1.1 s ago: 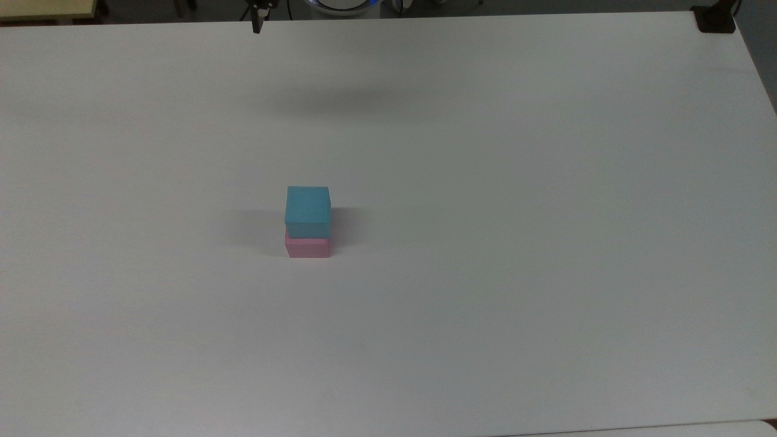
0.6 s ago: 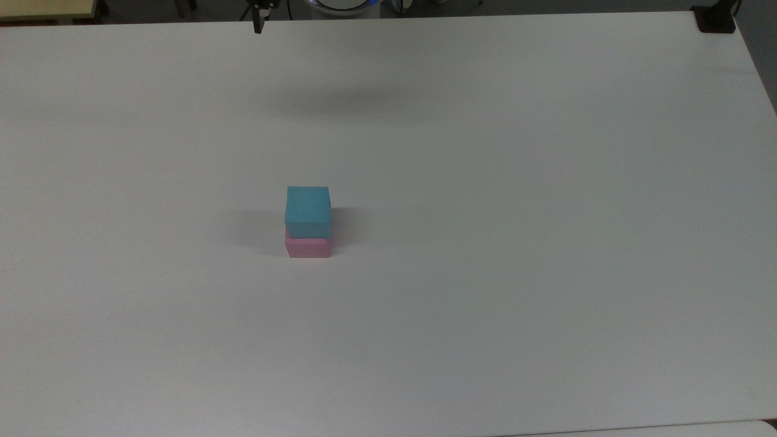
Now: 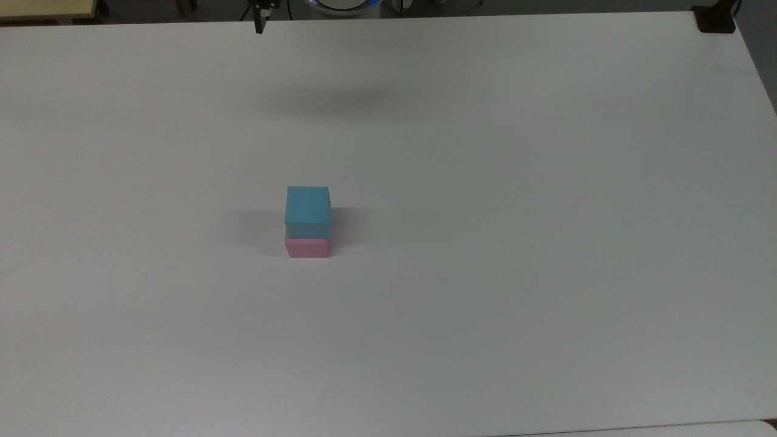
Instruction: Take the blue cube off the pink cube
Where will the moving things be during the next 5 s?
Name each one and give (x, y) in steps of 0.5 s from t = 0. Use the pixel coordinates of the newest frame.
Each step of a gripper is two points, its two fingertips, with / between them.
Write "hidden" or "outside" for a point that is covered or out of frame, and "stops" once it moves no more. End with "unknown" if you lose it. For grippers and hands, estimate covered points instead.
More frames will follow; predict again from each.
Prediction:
blue cube: (308, 212) (308, 212) (308, 212) (308, 212) (308, 212) (308, 212) (308, 214) (263, 214) (203, 218) (174, 229) (174, 227)
black robot gripper: (257, 33)/(261, 33) (221, 28)/(293, 34) (227, 34)/(299, 40) (241, 71)/(313, 79) (267, 153)/(334, 157) (277, 186)/(340, 188) (286, 196)/(332, 198) (244, 196)/(282, 199) (184, 198)/(221, 202) (152, 211)/(193, 213) (141, 209)/(199, 210)

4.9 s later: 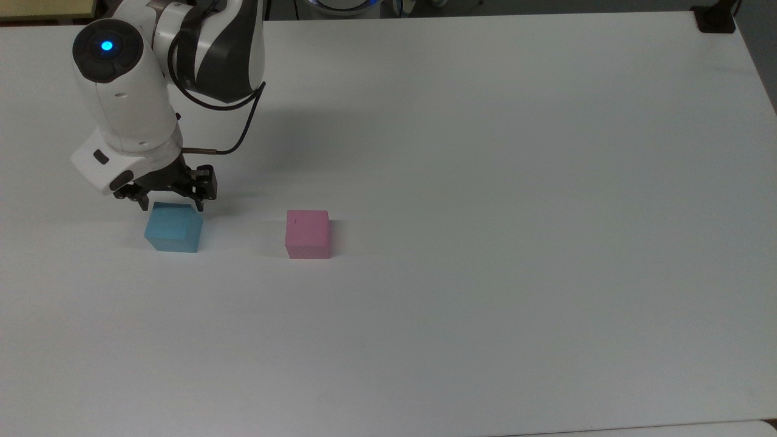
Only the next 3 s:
black robot gripper: (144, 210)/(200, 211) (132, 173)/(198, 179) (139, 40)/(209, 57) (196, 10)/(270, 18) (251, 25)/(255, 25) stops

